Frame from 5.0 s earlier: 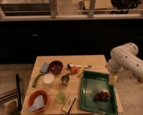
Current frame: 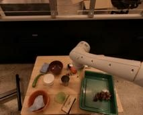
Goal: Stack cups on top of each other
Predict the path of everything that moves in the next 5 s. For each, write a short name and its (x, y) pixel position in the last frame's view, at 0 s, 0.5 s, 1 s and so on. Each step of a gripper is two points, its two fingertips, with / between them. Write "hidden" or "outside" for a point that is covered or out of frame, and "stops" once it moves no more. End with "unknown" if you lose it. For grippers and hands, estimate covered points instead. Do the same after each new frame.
robot's right gripper: (81, 77)/(73, 64) (79, 77)/(71, 64) (77, 77)/(68, 64) (74, 77)/(66, 64) (73, 78)/(64, 65) (73, 79)/(63, 66) (73, 80)/(63, 68) (73, 82)/(63, 70) (73, 83)/(62, 71) (72, 84)/(62, 73) (71, 84)/(60, 73)

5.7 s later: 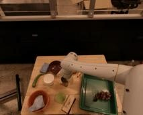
metal cup: (65, 81) (63, 81) (62, 82) (60, 82) (58, 82) (57, 83) (55, 83) (53, 83) (52, 84) (51, 85) (51, 85)
white cup: (49, 80) (48, 80) (48, 80) (48, 80) (48, 80) (47, 80) (47, 80) (47, 80) (46, 80) stops
robot's right gripper: (69, 83)/(57, 75) (70, 82)/(56, 76) (67, 81)/(60, 78) (66, 79)/(65, 79) (65, 79)/(64, 79) (63, 80)/(59, 79) (63, 82)/(51, 78) (58, 82)/(50, 80) (50, 82)/(49, 82) (50, 84)/(48, 83) (49, 85)/(48, 84)

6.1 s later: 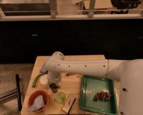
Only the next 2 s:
metal cup: (54, 87) (56, 89) (58, 92) (59, 93) (59, 95)
robot's right gripper: (53, 86)/(51, 86) (56, 87)/(54, 87) (57, 90)/(55, 90) (58, 92)/(56, 91) (58, 93)/(56, 93)

